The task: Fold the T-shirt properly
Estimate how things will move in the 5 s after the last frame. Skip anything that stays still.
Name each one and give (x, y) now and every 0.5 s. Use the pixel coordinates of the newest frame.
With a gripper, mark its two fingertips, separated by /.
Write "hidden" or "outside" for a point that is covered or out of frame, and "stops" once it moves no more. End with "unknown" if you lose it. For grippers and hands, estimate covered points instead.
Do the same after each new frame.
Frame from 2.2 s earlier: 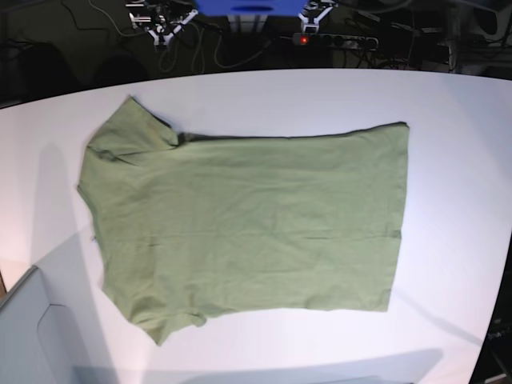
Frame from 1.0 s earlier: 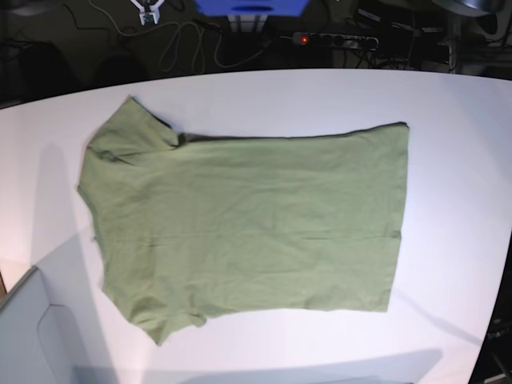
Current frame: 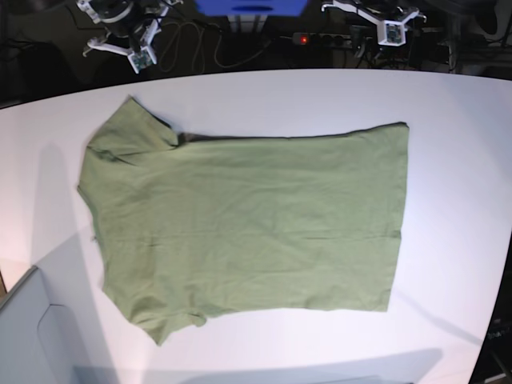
green T-shirt: (241, 221) (241, 221) (241, 221) (242, 220) (243, 220) (244, 219) (244, 218) (243, 214) (242, 206) (241, 197) (240, 191)
robot's left gripper: (385, 52)/(369, 50) (413, 92)/(394, 95) (433, 105)/(414, 111) (427, 116)/(408, 122) (419, 120)/(416, 121) (418, 117)/(417, 117) (418, 116)/(417, 116) (418, 114)/(417, 114) (422, 106)/(420, 107) (422, 91)/(421, 91) (423, 101)/(422, 101)
robot's right gripper: (146, 57)/(139, 60) (161, 86)/(132, 100) (160, 96)/(131, 109) (160, 93)/(132, 106) (151, 95)/(122, 108) (143, 98)/(116, 108) (142, 110)/(115, 119) (126, 112)/(125, 112) (108, 117)/(107, 117) (104, 92)/(103, 92) (103, 136)/(102, 136)

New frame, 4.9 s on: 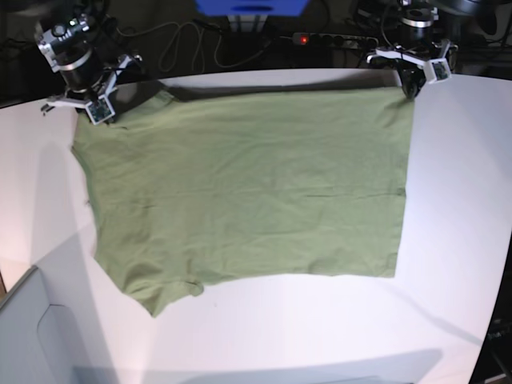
green T-shirt: (240, 190) (241, 196) (242, 202) (242, 208) (242, 208) (242, 208) (242, 208) (242, 208) (242, 207) (241, 202) (240, 193)
robot's left gripper: (422, 90)/(421, 90) (427, 131)/(425, 131) (427, 151)/(426, 152) (424, 150)/(423, 151) (425, 155)/(424, 156) (443, 152)/(419, 160) (436, 126)/(416, 135) (416, 133)/(411, 135) (414, 132)/(413, 132) (414, 130)/(413, 130) (424, 120)/(423, 120)
robot's right gripper: (104, 125)/(103, 126) (103, 167)/(102, 168) (132, 190)/(131, 190) (129, 200)/(128, 200) (129, 200)/(128, 201) (135, 184)/(110, 198) (106, 174)/(81, 185) (91, 167)/(67, 175) (90, 157)/(67, 165) (89, 154)/(87, 155) (67, 164)/(64, 165)

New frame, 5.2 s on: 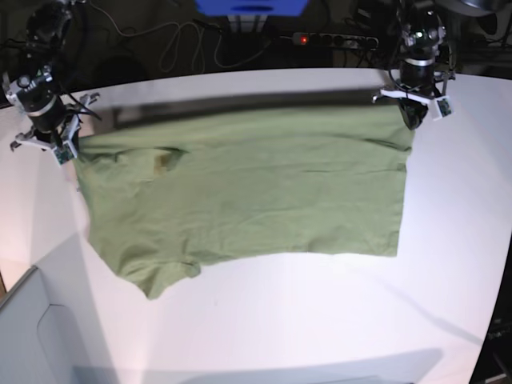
green T-shirt: (239, 190) (239, 167) (239, 157) (238, 157) (238, 157) (238, 157) (238, 157) (241, 158) (242, 158) stops
robot's left gripper: (426, 118)/(425, 118) (419, 82)/(418, 82) (419, 82)/(417, 82) (435, 87)/(423, 91) (477, 139)/(454, 150) (453, 212)/(431, 222) (421, 222)/(399, 228) (412, 225)/(411, 225) (411, 224)/(410, 225) (410, 221)/(409, 221) (410, 219)/(409, 219)
robot's right gripper: (68, 155)/(65, 157) (74, 122)/(71, 123) (79, 104)/(77, 106) (87, 108)/(62, 121) (104, 190)/(77, 203) (116, 238)/(89, 250) (116, 226)/(90, 237) (121, 251)/(95, 261) (158, 279)/(136, 284) (165, 266)/(143, 269) (146, 273)/(145, 273)

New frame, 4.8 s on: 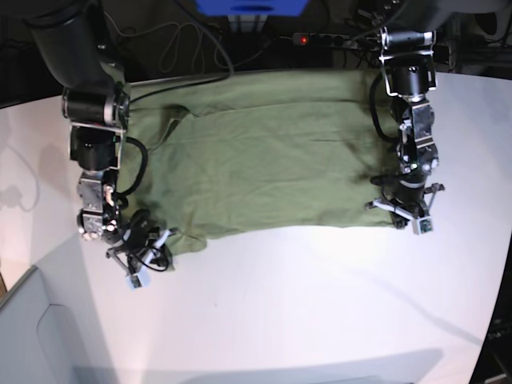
green T-shirt: (243, 158) (243, 157) (241, 152) (239, 148) (238, 144) (238, 141) (238, 135) stops
robot's left gripper: (410, 219)/(409, 220) (409, 207)/(408, 208) (410, 221)/(409, 221) (408, 199)/(407, 199) (410, 199)/(409, 199) (422, 208)/(421, 208) (420, 181)/(419, 182) (416, 169)/(414, 169) (434, 175)/(417, 178) (419, 177)/(403, 180) (414, 178)/(414, 178)
robot's right gripper: (162, 263)/(161, 264) (129, 260)/(127, 260) (127, 251)/(126, 251) (133, 228)/(131, 228) (118, 215)/(117, 215) (118, 213)/(117, 213) (119, 201)/(118, 202) stops

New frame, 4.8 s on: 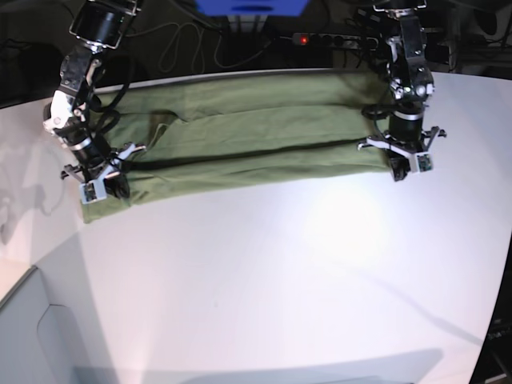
green T-shirt: (238, 132) (238, 132) (238, 132) (238, 132) (238, 132) (243, 142) (246, 151) (242, 138) (239, 135) stops
robot's left gripper: (412, 179)/(410, 179) (419, 184)/(419, 184) (427, 177)/(408, 181) (422, 175)/(404, 180) (412, 176)/(411, 177) (422, 196)/(421, 197) (438, 218)/(437, 218) (429, 195)/(428, 196) (422, 172)/(421, 172) (417, 163)/(415, 164) (417, 164)/(416, 164)
robot's right gripper: (120, 199)/(118, 200) (120, 200)/(118, 200) (120, 201)/(118, 201) (120, 200)/(118, 201) (119, 201)/(118, 201) (116, 210)/(115, 210) (108, 246)/(107, 247) (119, 222)/(118, 223) (122, 204)/(120, 204) (122, 194)/(120, 194) (117, 207)/(89, 215)

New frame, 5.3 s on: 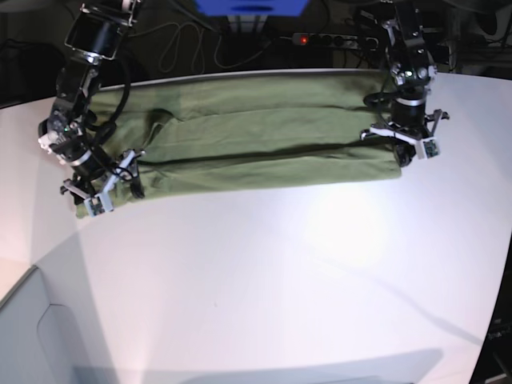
robot's left gripper: (417, 164)/(416, 164) (417, 163)/(416, 164) (425, 188)/(424, 188) (428, 197)/(427, 198) (419, 172)/(418, 172) (421, 163)/(420, 163) (417, 152)/(416, 153) (415, 146)/(414, 146) (430, 143)/(408, 148) (430, 146)/(408, 152) (423, 137)/(403, 144)
robot's right gripper: (135, 201)/(109, 210) (118, 207)/(117, 207) (109, 243)/(108, 243) (99, 229)/(98, 229) (94, 199)/(93, 199) (90, 180)/(89, 180) (93, 164)/(92, 165) (92, 154)/(91, 154) (87, 157)/(63, 164) (141, 190)/(137, 191) (142, 153)/(141, 153)

